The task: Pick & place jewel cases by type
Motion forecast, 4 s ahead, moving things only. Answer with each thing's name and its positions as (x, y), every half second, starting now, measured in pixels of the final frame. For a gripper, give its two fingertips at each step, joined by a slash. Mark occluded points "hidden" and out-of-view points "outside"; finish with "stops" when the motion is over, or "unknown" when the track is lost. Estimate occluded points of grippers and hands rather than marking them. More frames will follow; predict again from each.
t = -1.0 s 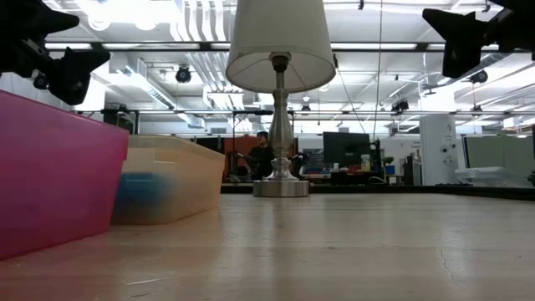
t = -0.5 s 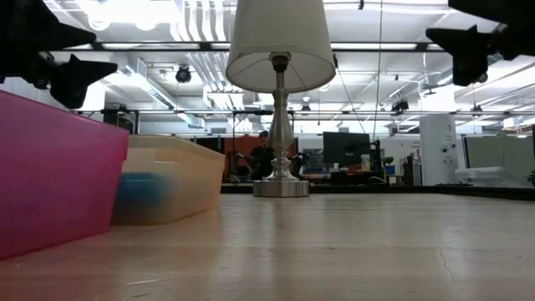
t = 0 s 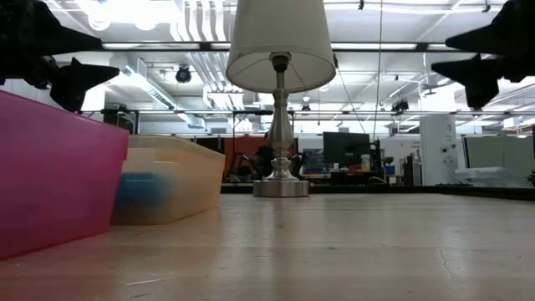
robot's left gripper: (120, 77)/(104, 53) (122, 88)/(111, 69) stops
robot's right gripper: (442, 46)/(430, 67) (438, 58)/(429, 77) stops

